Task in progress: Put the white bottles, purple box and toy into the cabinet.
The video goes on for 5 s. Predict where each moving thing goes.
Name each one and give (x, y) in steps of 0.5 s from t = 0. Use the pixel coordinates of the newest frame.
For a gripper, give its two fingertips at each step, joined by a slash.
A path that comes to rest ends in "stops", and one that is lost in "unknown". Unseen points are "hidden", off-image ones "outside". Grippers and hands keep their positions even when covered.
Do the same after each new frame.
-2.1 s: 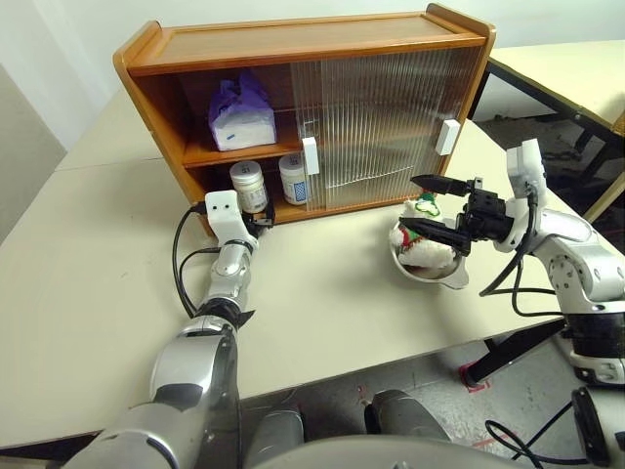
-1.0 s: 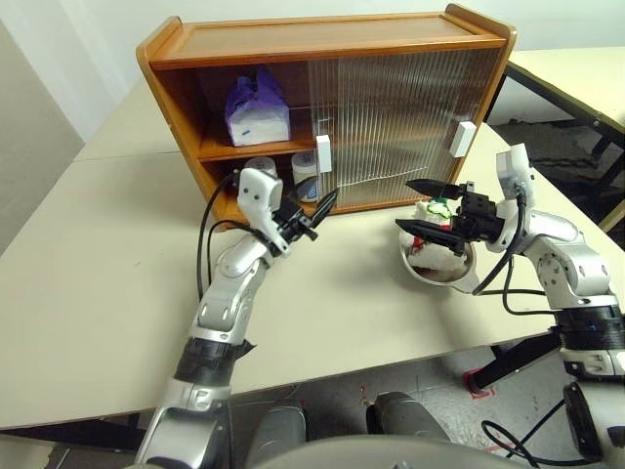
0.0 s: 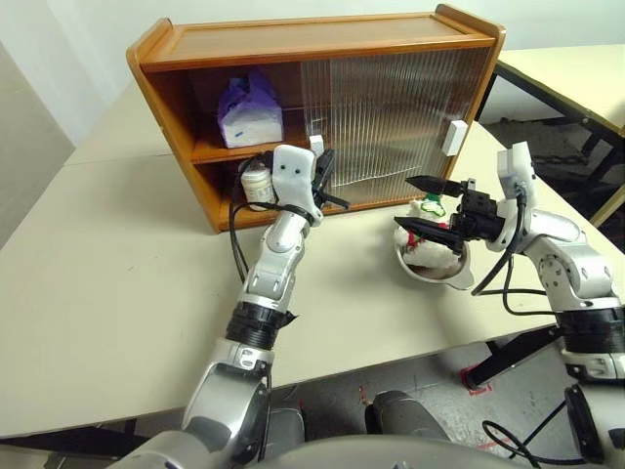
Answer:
ribbed glass sliding door: (378, 129) (366, 131) (351, 132) (319, 134) (267, 137) (259, 137) (264, 136) (265, 136) (259, 137) (256, 137) (254, 137)
left gripper: (330, 149)/(334, 151) (312, 149)/(316, 151) (295, 149)/(299, 152) (266, 154)/(270, 156) (217, 156)/(221, 158) (209, 155)/(213, 157) (247, 172)/(265, 192) (275, 187)/(299, 220) (285, 193)/(307, 227) (288, 197)/(311, 231) (289, 196)/(312, 230)
right gripper: (405, 180)/(394, 218) (405, 180)/(394, 219) (405, 181)/(394, 219) (404, 180)/(393, 218) (403, 180)/(392, 217) (400, 178)/(390, 216) (406, 175)/(393, 211) (424, 164)/(409, 194) (457, 151)/(453, 162) (466, 140)/(467, 144) (457, 139)/(458, 143)

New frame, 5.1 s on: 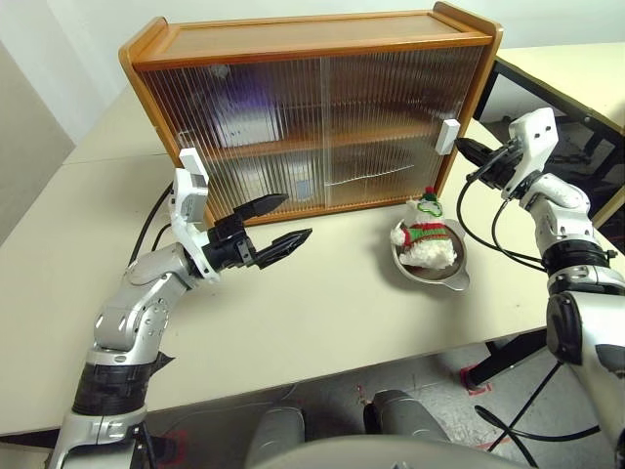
cracked ribbed glass sliding door: (390, 127) (392, 127) (376, 128) (356, 129) (334, 130) (303, 132) (281, 133) (276, 133) (280, 133) (276, 134) (268, 135)
right gripper: (455, 140)/(456, 144) (473, 139)/(474, 143) (451, 138)/(452, 142) (425, 136)/(425, 140) (399, 137)/(399, 141) (371, 145)/(371, 149) (351, 146)/(351, 150) (360, 141)/(355, 149) (426, 122)/(399, 146) (468, 146)/(437, 172) (461, 207)/(435, 220)

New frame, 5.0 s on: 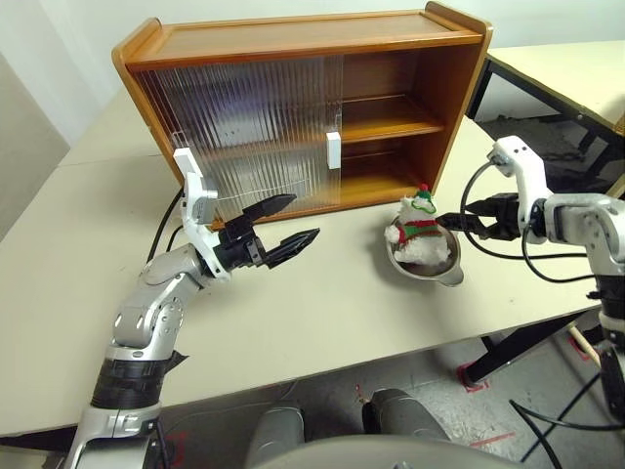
white plush toy with green hat: (419, 230) (420, 230) (420, 230) (422, 228) (421, 228) (423, 222) (422, 176) (415, 118) (402, 102) (398, 95) (389, 91)
right gripper: (461, 207)/(435, 220) (437, 211)/(418, 222) (415, 217)/(403, 228) (412, 221)/(407, 226) (416, 223)/(412, 228) (413, 217)/(409, 222) (415, 174)/(411, 179) (413, 117)/(409, 122) (401, 98)/(397, 103) (398, 92)/(394, 97) (395, 87)/(386, 95)

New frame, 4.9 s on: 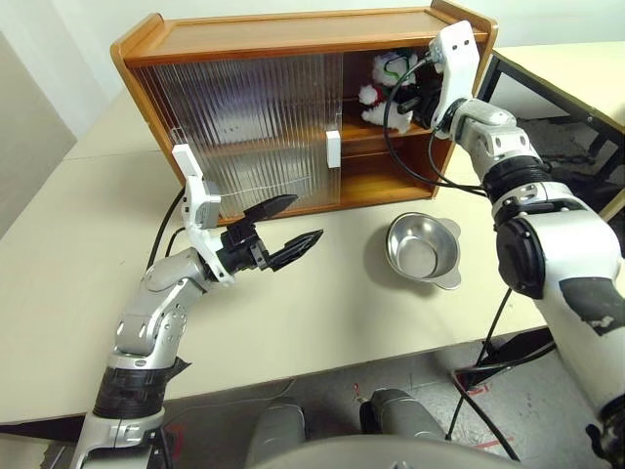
cracked ribbed glass sliding door: (268, 133) (268, 133) (268, 133) (264, 136) (255, 139) (259, 137) (263, 137) stops
white plush toy with green hat: (391, 92) (382, 89) (381, 99) (375, 102) (367, 104) (372, 102) (376, 103) stops
right gripper: (393, 89)/(389, 94) (404, 80)/(376, 99) (414, 68)/(386, 78) (456, 126)/(426, 148) (469, 175)/(444, 185) (466, 181)/(465, 199) (465, 189)/(467, 212) (457, 207)/(458, 230) (448, 217)/(451, 240) (446, 215)/(450, 239) (439, 221)/(445, 235)

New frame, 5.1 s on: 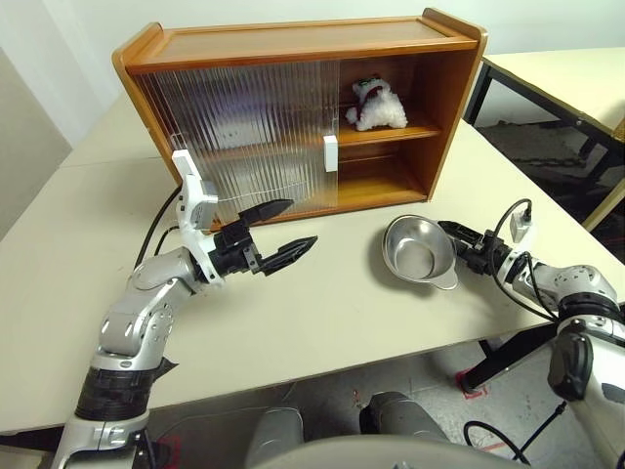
steel bowl with handles: (419, 249) (418, 248) (408, 239) (387, 207) (381, 184) (385, 180) (383, 179) stops
right gripper: (437, 222)/(443, 234) (438, 218)/(439, 221) (424, 202)/(425, 206) (410, 175)/(411, 179) (410, 162)/(411, 166) (418, 166)/(419, 170) (419, 163)/(417, 175) (424, 149)/(418, 178) (424, 144)/(420, 177) (423, 166)/(421, 193) (416, 212)/(394, 221)

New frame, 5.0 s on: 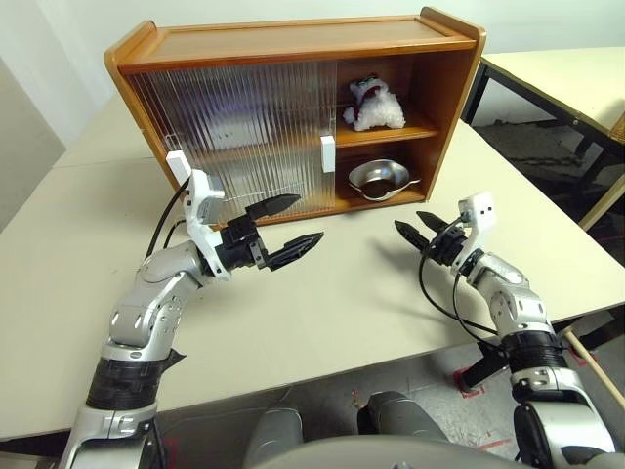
cracked ribbed glass sliding door: (262, 138) (262, 138) (266, 137) (266, 137) (266, 137) (269, 137) (267, 136) (274, 135) (287, 134) (326, 133) (365, 131)
left gripper: (301, 196)/(324, 233) (300, 195)/(323, 232) (298, 195)/(322, 231) (297, 196)/(322, 233) (298, 198)/(323, 234) (291, 203)/(315, 239) (289, 206)/(313, 241) (288, 205)/(312, 241) (289, 204)/(313, 240) (291, 203)/(316, 238) (294, 201)/(318, 235)
right gripper: (416, 212)/(394, 221) (387, 206)/(384, 209) (385, 190)/(382, 193) (388, 186)/(385, 189) (385, 186)/(382, 189) (347, 172)/(345, 175) (310, 172)/(309, 175) (318, 162)/(316, 165) (336, 148)/(333, 151) (370, 144)/(367, 147) (404, 139)/(401, 142)

